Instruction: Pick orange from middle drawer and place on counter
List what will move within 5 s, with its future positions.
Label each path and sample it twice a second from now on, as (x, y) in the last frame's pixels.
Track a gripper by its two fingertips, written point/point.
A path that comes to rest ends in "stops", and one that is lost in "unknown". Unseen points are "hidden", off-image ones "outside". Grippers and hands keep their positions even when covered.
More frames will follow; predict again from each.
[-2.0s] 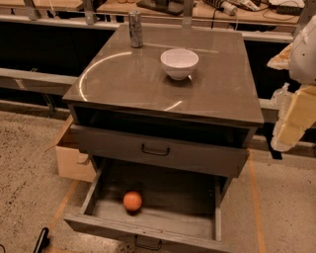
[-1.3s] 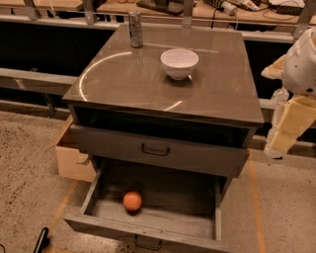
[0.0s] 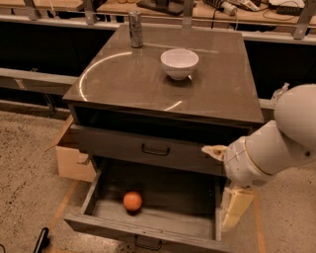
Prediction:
robot gripper with yellow fingers: (203, 149)/(225, 229) (184, 165)/(208, 241) (164, 180)/(192, 251) (165, 178)/(190, 251) (167, 175)/(188, 243) (167, 171)/(185, 232) (161, 167)/(181, 221) (153, 166)/(175, 216) (146, 168)/(169, 212) (137, 167)/(160, 211) (130, 167)/(153, 210)

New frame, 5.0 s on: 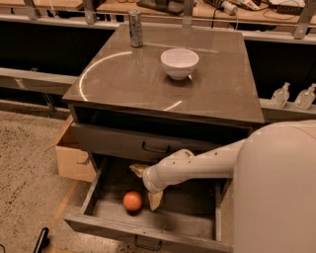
orange: (132, 201) (132, 201) (132, 201) (132, 201) (130, 199) (129, 199) (129, 198) (137, 194) (145, 198) (152, 207) (163, 214)
robot gripper with yellow fingers: (130, 167)/(153, 210) (126, 169)/(148, 211) (123, 171)/(144, 214) (122, 177)/(140, 214) (123, 188)/(134, 210) (123, 188)/(132, 209) (122, 188)/(131, 209) (132, 182)/(138, 205) (142, 185)/(145, 211) (151, 192)/(151, 223) (163, 198)/(158, 232)

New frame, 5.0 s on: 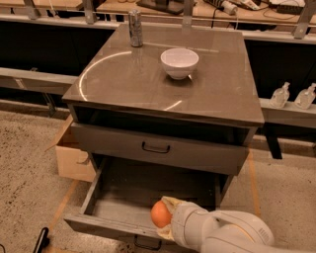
orange: (163, 214) (174, 209) (188, 199) (210, 180) (224, 158) (230, 129) (230, 92) (241, 77) (247, 61) (247, 52) (238, 53)
robot gripper with yellow fingers: (163, 198)/(158, 232) (174, 193)/(167, 227) (188, 182)/(181, 217) (208, 163)/(203, 200) (221, 141)/(217, 178) (229, 113)/(225, 150) (230, 76)/(225, 114) (244, 60)/(234, 99) (253, 44)/(239, 84) (255, 34)/(240, 73) (244, 35)/(232, 72)

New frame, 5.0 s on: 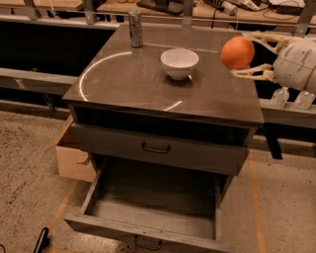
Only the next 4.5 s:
orange: (238, 53) (238, 54) (239, 58) (239, 63) (235, 69) (226, 78) (214, 90) (220, 88) (242, 75) (254, 115)
robot gripper with yellow fingers: (244, 35)/(232, 72) (244, 36)/(232, 72) (246, 40)/(233, 75) (246, 46)/(232, 79) (240, 52)/(227, 83) (229, 61)/(217, 89) (216, 74)/(205, 99) (213, 75)/(202, 100) (216, 71)/(200, 105) (244, 46)/(209, 107)

